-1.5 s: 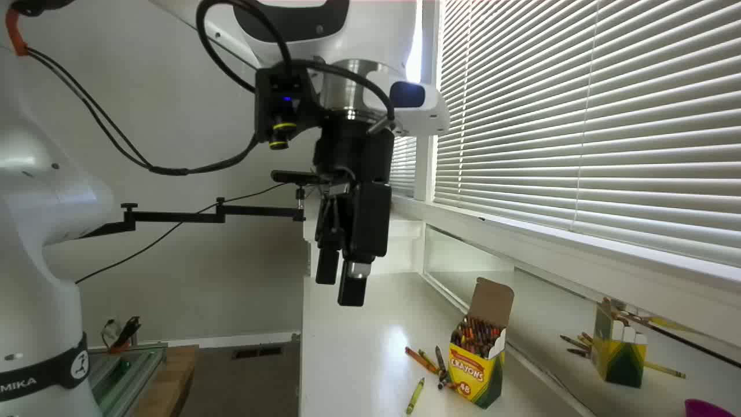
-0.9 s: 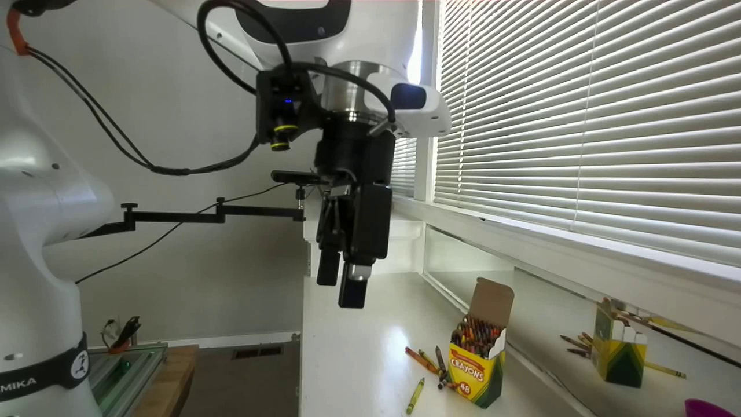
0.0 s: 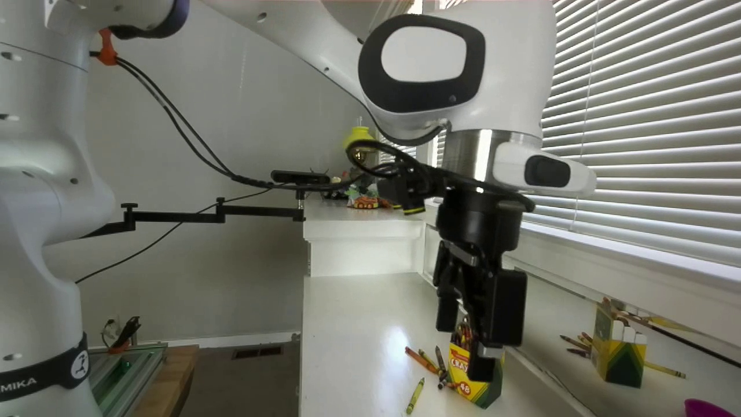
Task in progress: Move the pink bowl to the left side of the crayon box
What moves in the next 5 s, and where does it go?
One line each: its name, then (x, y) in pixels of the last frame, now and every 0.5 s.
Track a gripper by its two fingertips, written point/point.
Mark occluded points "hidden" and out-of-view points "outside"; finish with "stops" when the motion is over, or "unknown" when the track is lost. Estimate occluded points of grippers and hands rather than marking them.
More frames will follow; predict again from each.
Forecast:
pink bowl: hidden hidden hidden hidden hidden hidden hidden hidden hidden (540, 389) (514, 366)
gripper: (479, 379)/(447, 335) outside/(517, 391) outside/(525, 397) outside/(512, 395) outside/(517, 411) outside outside outside outside outside (536, 376)/(534, 373)

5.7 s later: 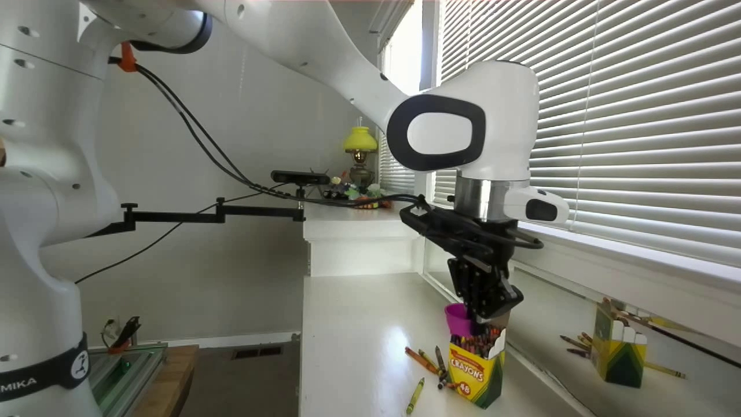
pink bowl: (462, 320) (432, 302) (413, 292) (414, 301) (415, 309) (417, 316) (419, 322) (424, 328) stops
gripper: (477, 335)/(474, 332) (445, 313)/(442, 311) (427, 303)/(425, 301) (423, 307)/(421, 306) (428, 316)/(425, 315) (431, 324)/(429, 323) (431, 329)/(429, 328) (437, 337)/(435, 336) (449, 331)/(430, 324) (458, 290)/(428, 280) (455, 252)/(432, 251)

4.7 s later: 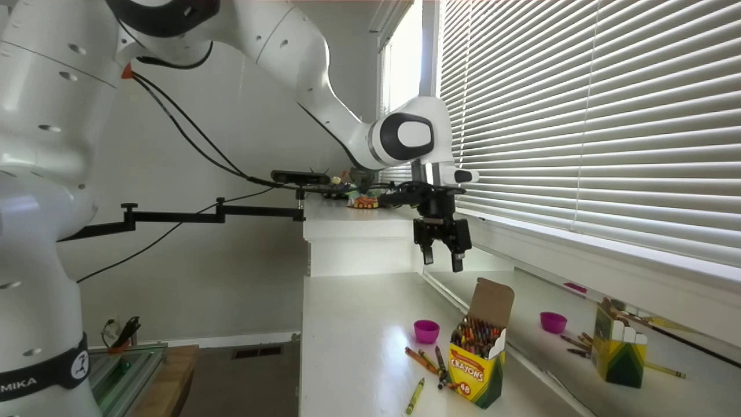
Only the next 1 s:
gripper: (458, 270)/(431, 264) (435, 241)/(414, 244) (421, 238)/(400, 240)

